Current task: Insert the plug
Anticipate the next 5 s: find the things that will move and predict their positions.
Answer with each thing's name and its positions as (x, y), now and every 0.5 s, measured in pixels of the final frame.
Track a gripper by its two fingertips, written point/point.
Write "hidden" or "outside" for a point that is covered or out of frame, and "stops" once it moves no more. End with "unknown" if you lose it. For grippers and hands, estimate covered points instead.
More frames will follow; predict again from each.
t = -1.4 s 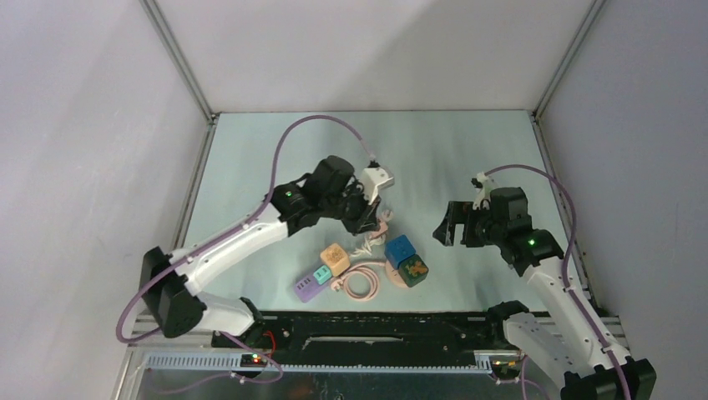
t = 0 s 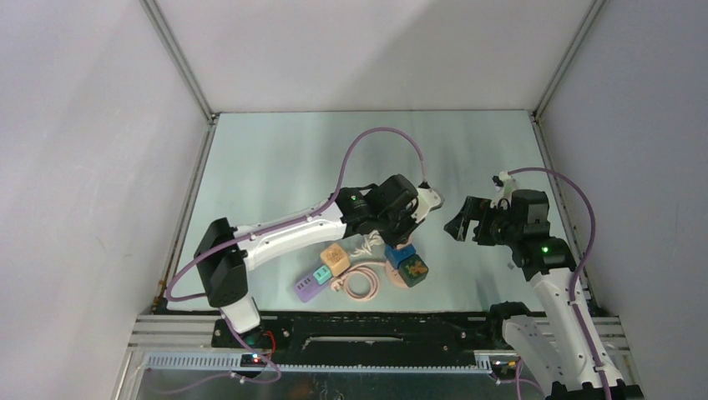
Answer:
robot's right gripper: (446, 226)/(473, 229) (446, 226)/(472, 229) (446, 226)/(472, 229) (442, 229)/(466, 231) (439, 230)/(463, 233) (436, 231)/(459, 233) (412, 231)/(427, 235) (406, 232)/(417, 235) (408, 233)/(417, 235) (409, 236)/(417, 237) (408, 239)/(424, 240)

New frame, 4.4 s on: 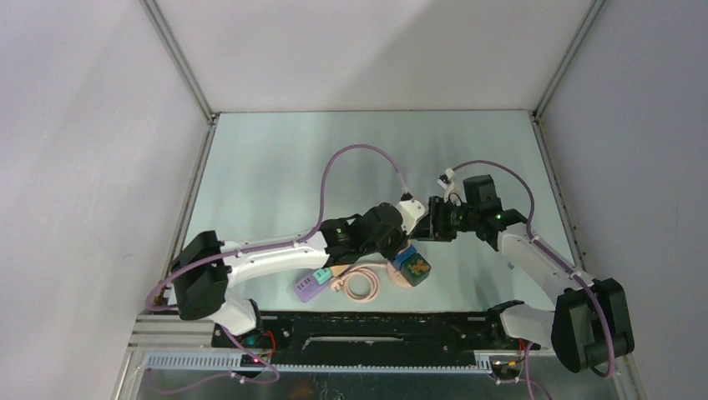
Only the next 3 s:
robot's left gripper: (403, 243)/(405, 246) (401, 243)/(404, 246) (376, 225)/(401, 249) (304, 175)/(332, 183) (247, 177)/(274, 171) (223, 205)/(251, 194) (231, 200)/(260, 193)
robot's right gripper: (409, 236)/(417, 237) (409, 237)/(419, 238) (417, 226)/(437, 223) (430, 216)/(451, 218) (448, 200)/(475, 205) (475, 207)/(505, 215) (479, 199)/(509, 206)

